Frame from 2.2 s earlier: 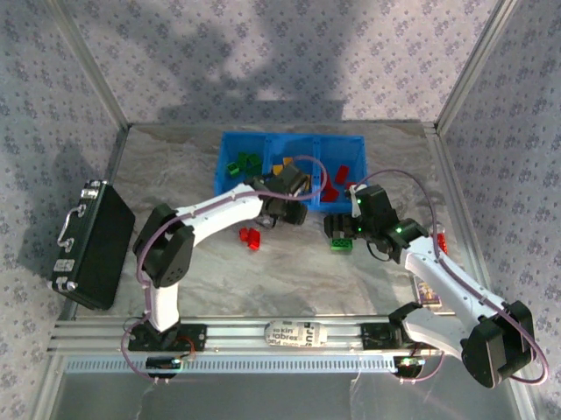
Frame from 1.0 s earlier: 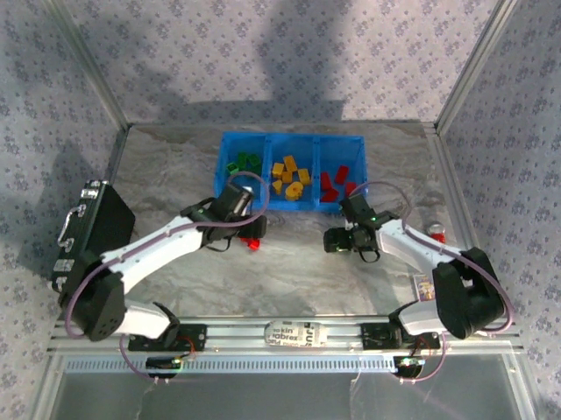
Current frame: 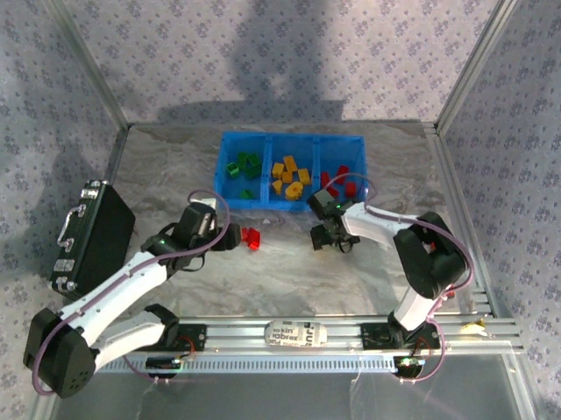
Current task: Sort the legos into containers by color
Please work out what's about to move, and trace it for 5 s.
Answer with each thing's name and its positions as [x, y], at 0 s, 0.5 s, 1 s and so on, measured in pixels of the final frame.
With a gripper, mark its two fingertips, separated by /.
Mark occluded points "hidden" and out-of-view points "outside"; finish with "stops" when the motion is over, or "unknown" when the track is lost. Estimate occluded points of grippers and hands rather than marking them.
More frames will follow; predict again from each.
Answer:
long green lego brick: hidden [314, 228] [314, 226] [313, 227] [297, 219] [258, 192] [241, 178] stops
robot's left gripper: [209, 233]/[235, 231] [207, 234]/[233, 232] [206, 233]/[233, 231] [206, 233]/[232, 230] [205, 232]/[231, 230] [201, 234]/[227, 231] [220, 244]/[244, 245] [239, 242]/[258, 243] [254, 240]/[265, 241] [275, 230]/[281, 232] [332, 164]/[344, 168]
robot's right gripper: [322, 243]/[347, 238] [319, 241]/[330, 238] [304, 222]/[326, 216] [304, 228]/[322, 220] [299, 230]/[305, 227] [254, 167]/[260, 164] [252, 185]/[276, 174] [290, 193]/[315, 186] [306, 199]/[331, 194] [331, 195]/[357, 194] [350, 201]/[376, 202]

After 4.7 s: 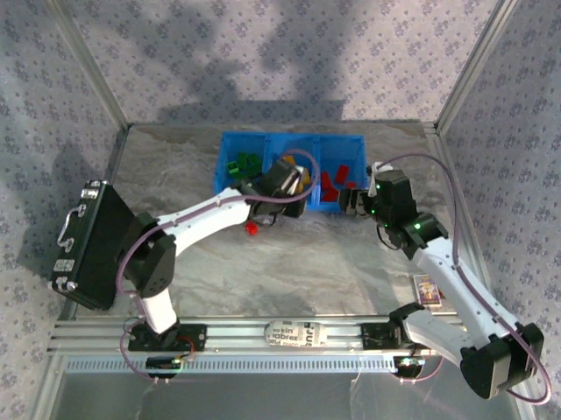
small red lego brick: [251, 228] hidden hidden hidden hidden [251, 228] [251, 228] hidden hidden hidden [328, 168]
robot's left gripper: [293, 206]/[300, 207] [328, 166]/[347, 173] [303, 195]/[318, 209] [238, 224]/[262, 235] [238, 223]/[261, 228] [247, 221]/[263, 224] [249, 227]/[260, 230] [267, 220]/[275, 223] [319, 159]/[331, 164] [304, 173]/[322, 185] [236, 199]/[261, 211]
robot's right gripper: [344, 194]/[370, 194] [354, 202]/[379, 204] [359, 206]/[385, 208] [351, 210]/[378, 212] [346, 212]/[372, 214] [345, 212]/[372, 214] [346, 212]/[373, 214] [348, 212]/[375, 213] [359, 211]/[386, 214] [364, 214]/[391, 219] [368, 212]/[400, 219]

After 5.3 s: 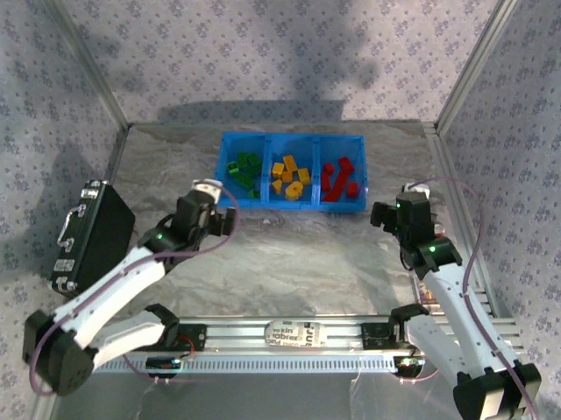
robot's left gripper: [197, 202]/[230, 210] [167, 210]/[202, 209] [167, 209]/[200, 209] [156, 219]/[189, 217] [138, 229]/[170, 218] [144, 226]/[176, 217] [149, 214]/[180, 205] [144, 219]/[175, 208] [158, 211]/[190, 207] [148, 215]/[179, 208] [156, 200]/[186, 196]
robot's right gripper: [382, 207]/[417, 215] [397, 216]/[432, 226] [393, 231]/[426, 240] [397, 227]/[430, 238] [403, 225]/[435, 238] [404, 220]/[434, 234] [404, 210]/[433, 225] [390, 202]/[421, 211] [381, 200]/[412, 205] [382, 196]/[413, 200] [382, 192]/[412, 196]

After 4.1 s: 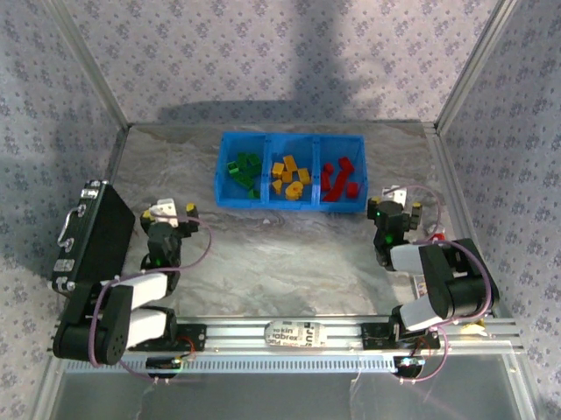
robot's right gripper: [381, 199]/[412, 204] [383, 193]/[413, 198] [380, 195]/[410, 198] [370, 198]/[399, 198] [380, 201]/[410, 204] stops

